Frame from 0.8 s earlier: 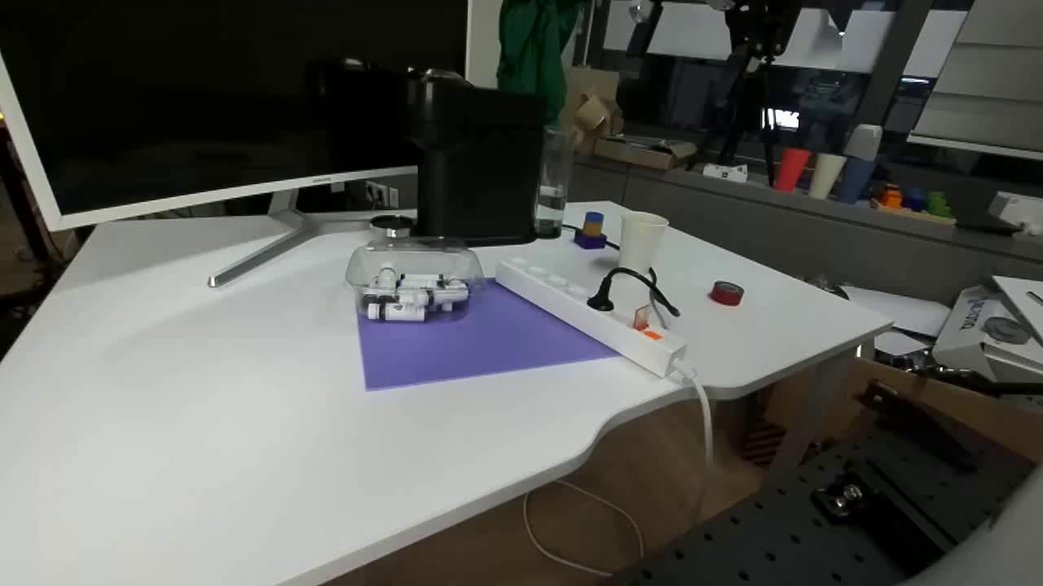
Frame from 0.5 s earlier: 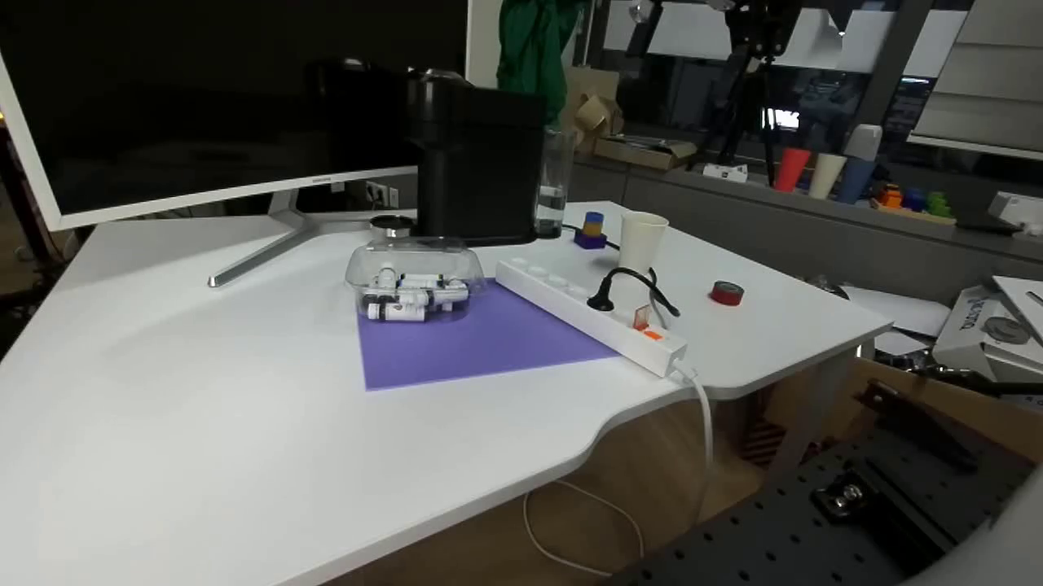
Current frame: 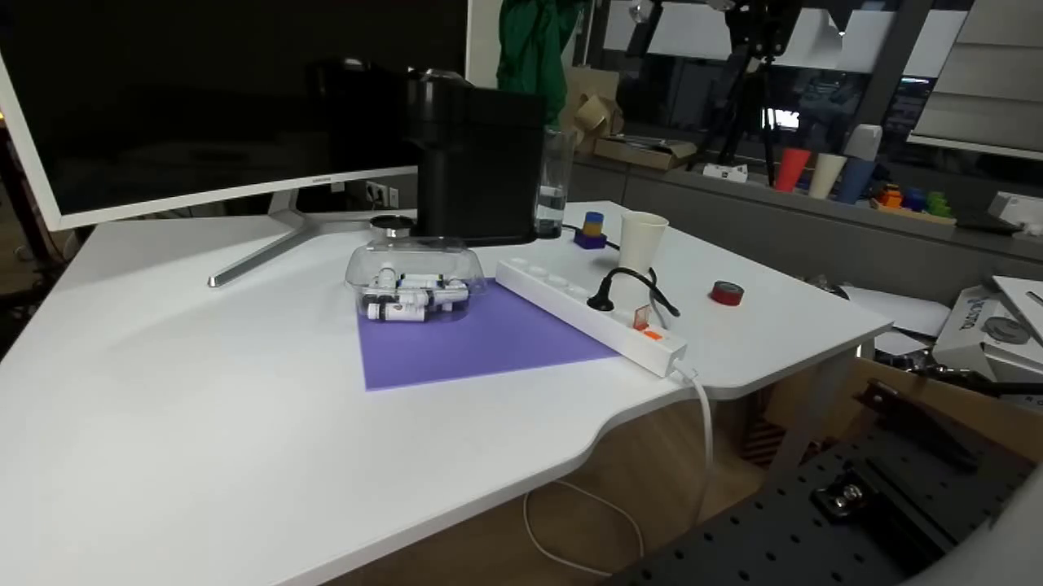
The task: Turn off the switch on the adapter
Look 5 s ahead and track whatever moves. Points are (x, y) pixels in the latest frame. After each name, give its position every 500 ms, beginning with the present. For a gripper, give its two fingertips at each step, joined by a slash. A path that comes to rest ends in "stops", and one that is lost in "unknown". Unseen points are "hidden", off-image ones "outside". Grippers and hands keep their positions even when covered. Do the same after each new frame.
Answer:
gripper: (715, 98)/(637, 59) (688, 107)/(623, 93) (667, 179)/(643, 183) (663, 250)/(662, 250) (665, 264)/(664, 264) (678, 286)/(678, 286) (680, 311)/(680, 311) (676, 328)/(675, 328) (668, 334)/(668, 335) (647, 330)/(647, 331) (649, 324)/(649, 324)

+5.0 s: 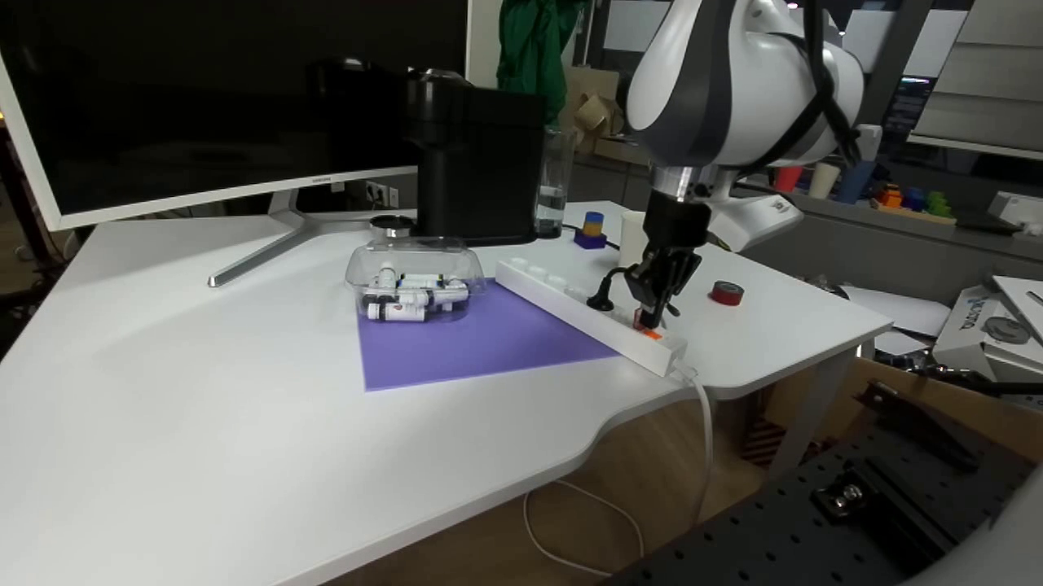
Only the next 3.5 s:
gripper: (649, 324)/(649, 324) (652, 327)/(652, 327) (654, 331)/(653, 331) (654, 333)/(654, 333) (656, 333)/(655, 334) (650, 334)/(649, 334) (644, 312)/(641, 313) (655, 236)/(627, 246)

